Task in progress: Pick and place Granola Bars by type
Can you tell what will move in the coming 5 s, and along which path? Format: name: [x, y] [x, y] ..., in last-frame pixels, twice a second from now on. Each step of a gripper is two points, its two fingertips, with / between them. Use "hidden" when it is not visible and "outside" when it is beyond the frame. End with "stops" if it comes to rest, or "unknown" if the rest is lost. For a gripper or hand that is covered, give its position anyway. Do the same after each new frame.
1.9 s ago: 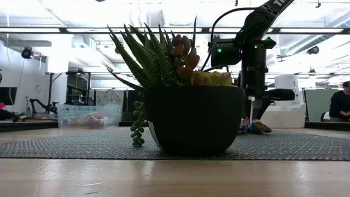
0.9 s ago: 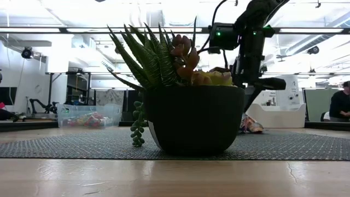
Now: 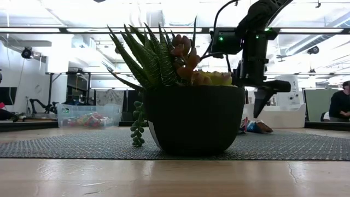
blue and brown granola bar: [256, 127] [256, 127] [256, 127] [255, 127] [255, 127] [250, 114] [245, 94] [250, 89] [255, 84] [259, 88] [262, 94]
robot's right gripper: [239, 116]/[254, 117] [243, 119]/[260, 120] [242, 128]/[258, 129] [245, 131]/[259, 131] [250, 131]/[256, 132] [243, 119]/[247, 119] [242, 94]/[245, 94] [240, 81]/[243, 81] [251, 84]/[253, 84] [255, 88]/[257, 88] [257, 97]/[259, 97]

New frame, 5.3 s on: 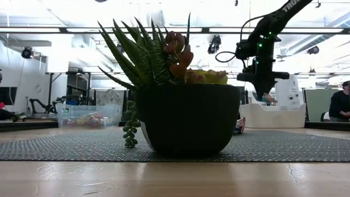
blue and brown granola bar: [264, 98] [272, 102] [272, 101] [272, 101] hidden hidden hidden hidden hidden hidden hidden
robot's right gripper: [260, 99]/[262, 99] [270, 104]/[272, 104] [268, 102]/[271, 102] [267, 103]/[272, 102] [260, 103]/[266, 103] [245, 87]/[245, 87] [229, 72]/[229, 72] [210, 64]/[210, 64] [209, 88]/[214, 90] [207, 106]/[226, 108] [214, 109]/[234, 110]

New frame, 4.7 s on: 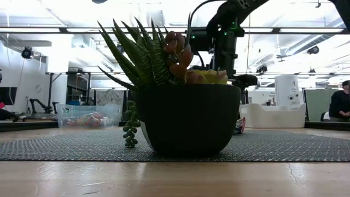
red-trimmed granola bar: [237, 126] [237, 126] [237, 126] [238, 126] [243, 126] [246, 126] [247, 125] [248, 123] [238, 95] [217, 57] [203, 9]
robot's right gripper: [209, 107]/[229, 109] [220, 113]/[239, 114] [220, 117]/[239, 117] [224, 122]/[243, 123] [228, 127]/[245, 127] [235, 131]/[250, 131] [238, 130]/[245, 130] [239, 129]/[243, 129] [229, 101]/[232, 102] [208, 61]/[210, 63] [195, 11]/[195, 13]

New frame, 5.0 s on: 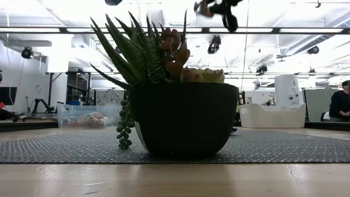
robot's right gripper: [195, 11]/[195, 13] outside outside outside outside outside outside outside outside outside outside

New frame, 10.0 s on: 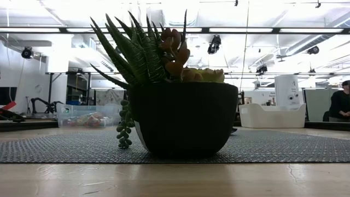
red-trimmed granola bar: hidden hidden hidden hidden hidden hidden hidden [118, 55] [102, 90] [90, 107] [87, 109]
robot's left gripper: outside outside outside outside outside outside [118, 7]/[120, 6] [113, 42]/[116, 42] [103, 74]/[106, 73] [97, 93]/[100, 93] [107, 75]/[110, 74]

